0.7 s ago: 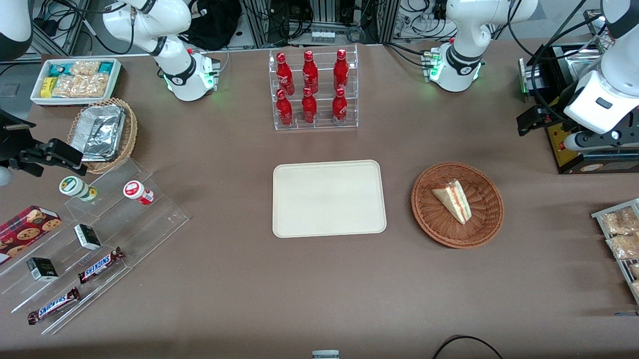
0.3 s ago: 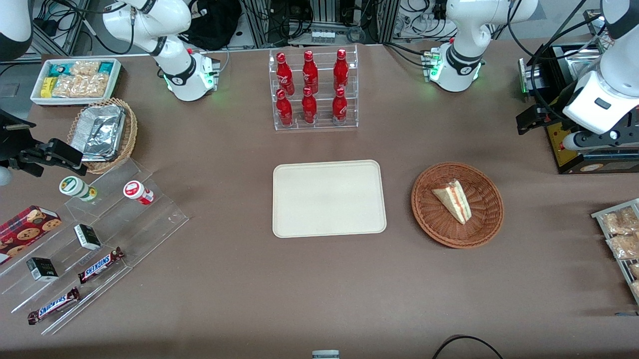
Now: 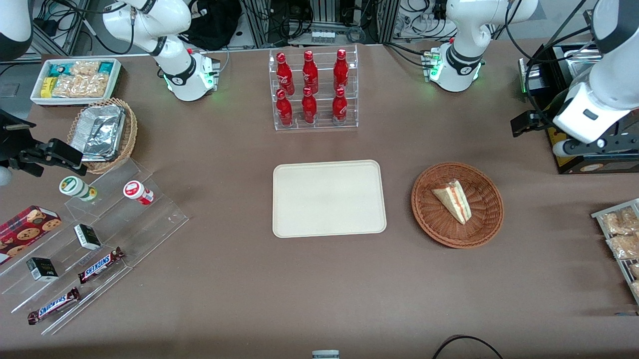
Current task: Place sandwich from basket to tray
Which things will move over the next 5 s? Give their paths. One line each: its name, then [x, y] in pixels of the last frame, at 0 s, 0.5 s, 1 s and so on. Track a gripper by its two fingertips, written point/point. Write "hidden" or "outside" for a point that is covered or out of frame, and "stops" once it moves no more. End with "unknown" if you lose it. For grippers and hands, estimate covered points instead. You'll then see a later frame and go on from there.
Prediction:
wrapped triangular sandwich: [452, 200] [452, 200] [452, 200] [452, 200] [452, 200] [452, 200] [453, 200] [454, 198] [432, 196] [387, 200] [352, 203]
gripper: [515, 133]/[555, 129] [499, 150]/[534, 145] [474, 171]/[505, 163] [456, 183]/[482, 171] [451, 194]/[471, 177] [444, 198]/[461, 180] [447, 195]/[455, 185] [454, 187]/[457, 184] [429, 181]/[432, 178] [379, 186]/[382, 185] [341, 185]/[345, 184]

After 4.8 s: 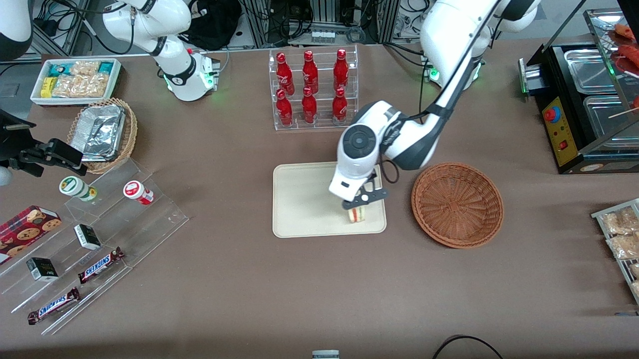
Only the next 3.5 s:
wrapped triangular sandwich: [355, 202] [346, 203] [336, 203] [326, 203] stops
gripper: [351, 187]/[355, 186] [326, 188]/[329, 187] [319, 191]/[329, 188] [315, 186]/[342, 178] [359, 191]/[388, 181] [415, 193]/[446, 185] [452, 182]/[486, 176] [491, 159]/[528, 155]

